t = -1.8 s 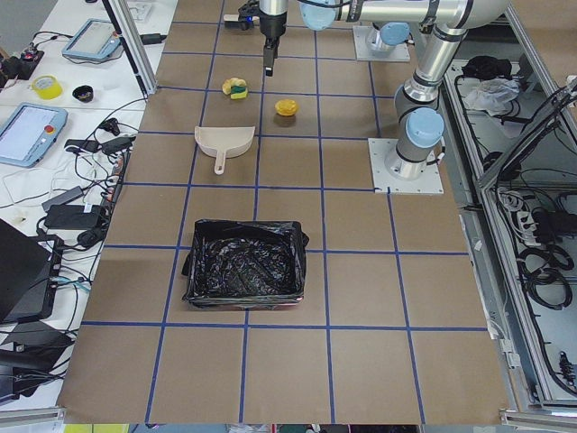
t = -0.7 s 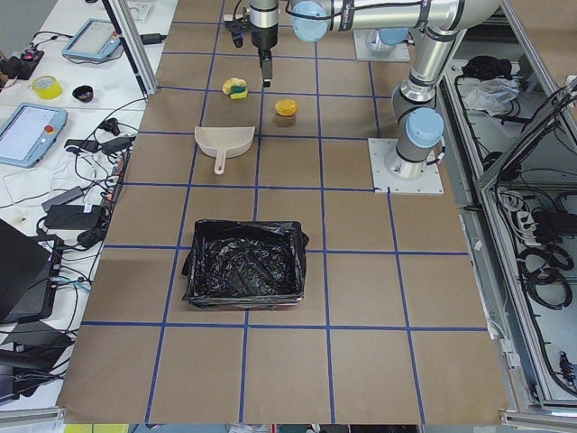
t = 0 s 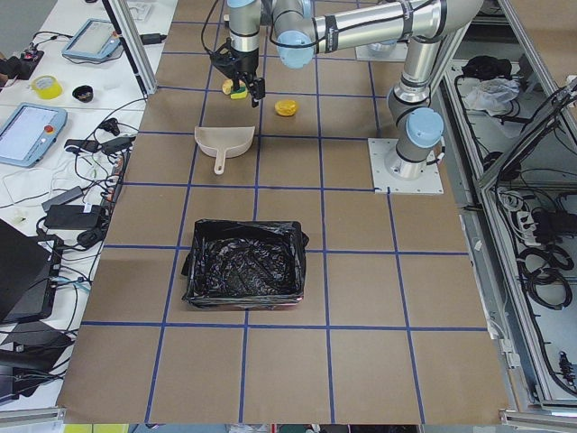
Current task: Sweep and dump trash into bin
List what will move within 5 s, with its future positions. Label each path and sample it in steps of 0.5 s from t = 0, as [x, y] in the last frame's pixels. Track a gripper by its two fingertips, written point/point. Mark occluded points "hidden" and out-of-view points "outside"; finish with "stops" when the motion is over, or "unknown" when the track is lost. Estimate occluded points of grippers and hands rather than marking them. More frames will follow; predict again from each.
beige dustpan: [224, 144] [224, 144] [224, 144] [224, 144] [224, 144] [224, 144] [224, 144] [224, 144] [224, 144] [222, 137] [221, 127]
robot's left gripper: [255, 106]/[239, 91] [243, 118]/[219, 110] [242, 132]/[216, 129] [240, 137]/[214, 137] [234, 148]/[209, 147] [231, 155]/[207, 155] [228, 159]/[206, 160] [228, 160]/[208, 161] [230, 161]/[215, 162] [225, 158]/[217, 159] [220, 145]/[212, 146]
robot's right gripper: outside outside [262, 5]/outside [266, 17]/[267, 5] [270, 19]/[270, 8] [270, 18]/[270, 9] [269, 20]/[270, 12] [269, 21]/[270, 14] [269, 19]/[269, 16] [268, 17]/[268, 13] [264, 24]/[264, 21]

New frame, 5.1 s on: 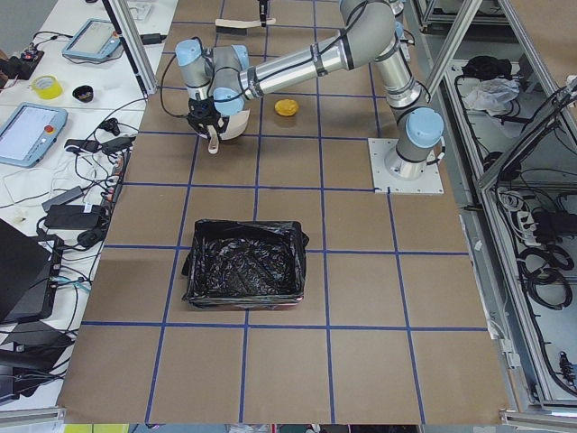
beige dustpan: [221, 125] [224, 118] [226, 112] [229, 106] [232, 102] [234, 99] [234, 94] [231, 91] [228, 91] [243, 105] [258, 120]
beige hand brush with black bristles: [240, 25] hidden hidden hidden hidden [255, 88] [256, 79] [262, 69] [281, 68] [297, 75] [305, 80]
pale yellow crescent-shaped food piece: hidden hidden hidden [233, 86] [232, 92] [231, 94] [230, 89] [226, 88] [223, 88] [238, 100] [254, 115]
robot's left gripper: [220, 143]/[212, 144] [223, 135]/[215, 136] [227, 123]/[219, 124] [230, 118]/[222, 119] [232, 116]/[224, 117] [235, 111]/[227, 112] [231, 108]/[224, 108] [225, 107]/[217, 107] [222, 108]/[214, 108] [241, 121]/[232, 122] [261, 141]/[253, 142]
robot's right gripper: [264, 26]/[264, 23] [265, 42]/[265, 39] [270, 55]/[270, 52] [276, 70]/[277, 67] [280, 85]/[281, 81] [276, 92]/[277, 88] [278, 81]/[279, 77] [290, 67]/[290, 63] [307, 66]/[308, 63] [324, 77]/[325, 73] [330, 83]/[330, 79]

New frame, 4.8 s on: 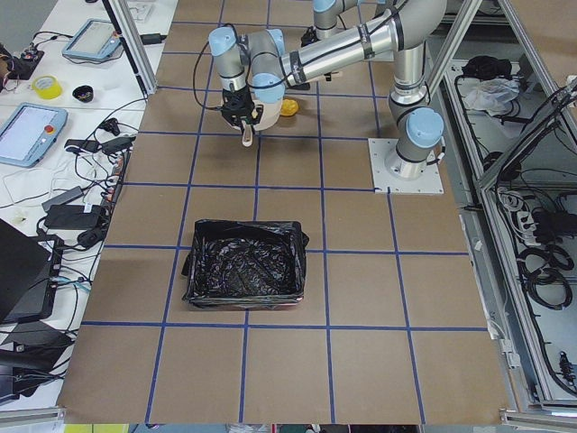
beige dustpan: [254, 115] [264, 128] [271, 129] [275, 124] [280, 119] [278, 114] [276, 109] [274, 103] [274, 104] [273, 106] [272, 110]
beige hand brush with black bristles: [305, 80] hidden hidden hidden [300, 99] [300, 95] [299, 90] [298, 85] [298, 78] [297, 72] [294, 65]
pale yellow crescent-shaped food piece: [250, 110] [260, 123] [266, 124] [270, 119] [275, 114] hidden hidden hidden hidden hidden hidden
robot's left gripper: [253, 134]/[245, 135] [272, 148]/[264, 149] [291, 150]/[283, 151] [290, 139]/[282, 140] [289, 132]/[281, 133] [284, 122]/[276, 122] [277, 117]/[269, 117] [276, 119]/[268, 119] [275, 118]/[268, 118] [274, 116]/[266, 116] [272, 131]/[264, 131]
robot's right gripper: [329, 81]/[329, 77] [330, 86]/[330, 82] [330, 88]/[331, 84] [327, 90]/[328, 86] [324, 101]/[325, 97] [323, 105]/[323, 101] [326, 91]/[326, 87] [330, 77]/[330, 72] [328, 71]/[329, 66] stops

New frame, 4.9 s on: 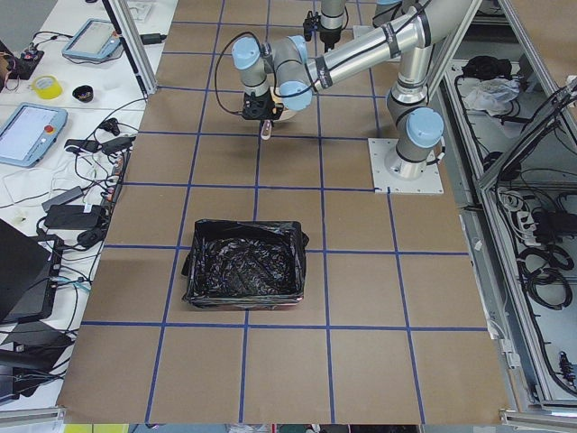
beige dustpan: [273, 107] [268, 128] [263, 148] [256, 170] [242, 194] [240, 222] [246, 251] [251, 281] [250, 291] [244, 288] [247, 283]
beige hand brush with black bristles: [296, 67] [282, 53] [268, 38] [256, 27] [251, 22] [248, 19] stops
pale yellow crescent-shaped food piece: hidden hidden hidden hidden [229, 201] [233, 219] [239, 247] [245, 276] [244, 283] [239, 277] [243, 268]
orange-yellow potato-like lump: [288, 104] [286, 122] [285, 141] [280, 161] [264, 188] [262, 215] [270, 244] [277, 272] [278, 270] [274, 249] [273, 243]
robot's left gripper: [272, 128]/[264, 128] [267, 144]/[258, 144] [267, 169]/[257, 169] [254, 199]/[243, 199] [238, 237]/[227, 238] [237, 282]/[225, 283] [247, 309]/[234, 309] [256, 327]/[243, 328] [234, 320]/[221, 320] [231, 308]/[218, 308] [242, 302]/[228, 303]
robot's right gripper: [327, 69]/[328, 64] [313, 55]/[313, 50] [292, 36]/[292, 32] [280, 24]/[280, 21] [274, 19]/[274, 16] [271, 16]/[270, 13] [270, 18]/[270, 15] [271, 18]/[271, 15] [265, 18]/[266, 12] [265, 18]/[265, 10] [263, 12]/[263, 1]

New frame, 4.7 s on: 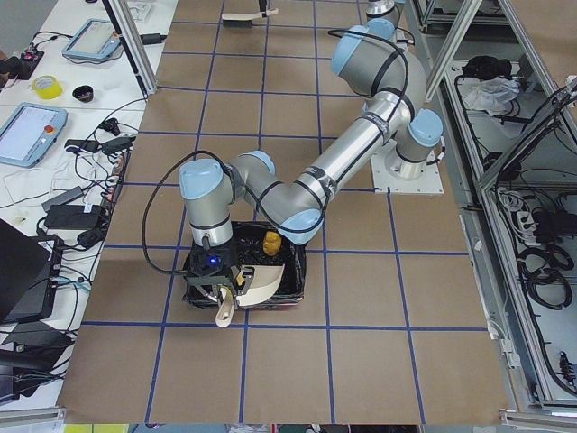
beige dustpan: [243, 287] [248, 282] [242, 284] [242, 281] [243, 278] [244, 275] [249, 272] [254, 270] [257, 267] [255, 262] [251, 254]
yellow and green sponge: [231, 282] [231, 276] [224, 273] hidden hidden hidden hidden hidden hidden hidden [248, 283]
pale yellow crescent-shaped food piece: [237, 275] [246, 265] [261, 258] stops
robot's left gripper: [236, 307]/[223, 308] [241, 297]/[227, 298] [231, 289]/[217, 290] [227, 285]/[213, 286] [220, 269]/[207, 270] [227, 269]/[214, 271] [235, 268]/[222, 270] [243, 267]/[230, 271] [242, 259]/[229, 264] [239, 253]/[227, 257] [228, 249]/[216, 253]
robot's right gripper: [265, 18]/[265, 7] [261, 8]/outside outside outside outside outside outside outside outside stops

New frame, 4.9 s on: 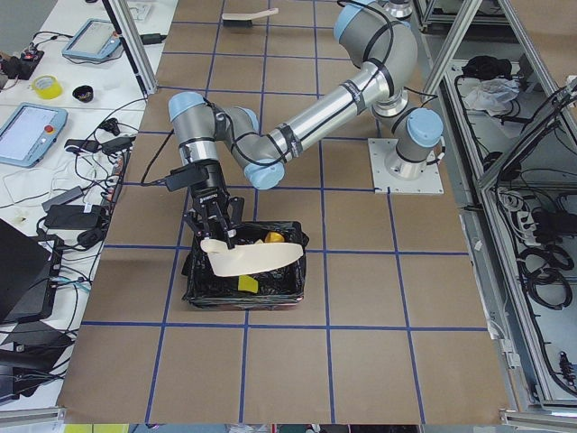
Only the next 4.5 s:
beige dustpan: [252, 257] [243, 235] [234, 212] [232, 188] [236, 161] [230, 151] [222, 144] [215, 142] [219, 143] [223, 145]
robot's left gripper: [232, 251]/[219, 254] [205, 239]/[191, 239] [197, 215]/[184, 213] [211, 180]/[198, 178] [217, 156]/[205, 155] stops

